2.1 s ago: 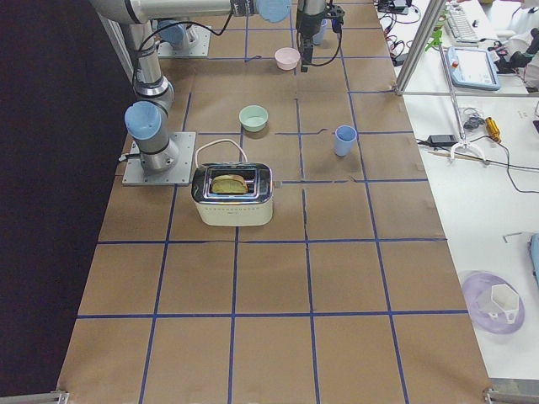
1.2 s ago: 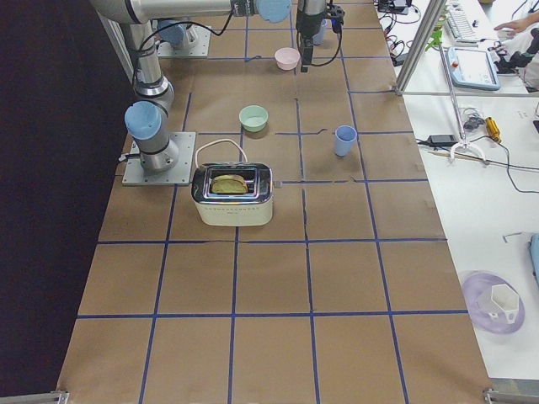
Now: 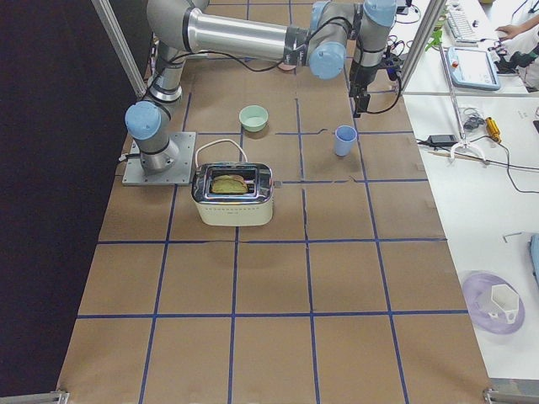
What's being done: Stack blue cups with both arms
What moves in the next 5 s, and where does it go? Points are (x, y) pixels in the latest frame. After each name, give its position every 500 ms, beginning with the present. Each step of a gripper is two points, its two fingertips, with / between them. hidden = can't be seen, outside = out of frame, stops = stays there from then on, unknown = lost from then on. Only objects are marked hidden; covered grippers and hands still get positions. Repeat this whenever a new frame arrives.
blue cup: (344, 141) (344, 141) (344, 141) (344, 141) (344, 141) (343, 130) (342, 117) (340, 103) (335, 98) (332, 95) (335, 86)
blue cup: hidden hidden hidden (317, 32) (316, 31) (317, 41) (319, 56) (322, 71) (323, 78) stops
robot's left gripper: outside (317, 2)/(320, 12) (316, 17)/(319, 28) (315, 22)/(317, 34) (316, 30)/(317, 32) (320, 30)/(320, 30) (320, 54)/(320, 55) (320, 72)/(320, 73) (319, 75)/(318, 78) (321, 66)/(319, 77) (317, 31)/(314, 43)
robot's right gripper: (351, 98)/(355, 118) (346, 124)/(350, 143) (340, 136)/(343, 155) (341, 134)/(343, 153) (340, 138)/(341, 154) (341, 145)/(341, 146) (349, 134)/(349, 135) (344, 105)/(344, 106) (336, 96)/(336, 97) stops

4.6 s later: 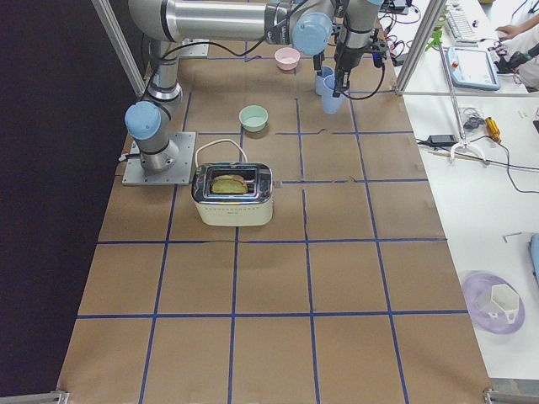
blue cup: (332, 95) (336, 83) (340, 71) (336, 65) (331, 59) (328, 61) (326, 67) (325, 70) stops
robot's left gripper: (322, 60)/(319, 73) (313, 19)/(311, 31) outside outside outside stops
robot's right gripper: (335, 95)/(336, 96) (337, 91)/(337, 92) (341, 72)/(341, 73) (334, 50)/(333, 51) (330, 53)/(330, 53) (327, 58)/(326, 59) (326, 63)/(326, 64) (322, 66)/(322, 68) (327, 54)/(324, 65) (324, 44)/(321, 58) (304, 53)/(300, 69)

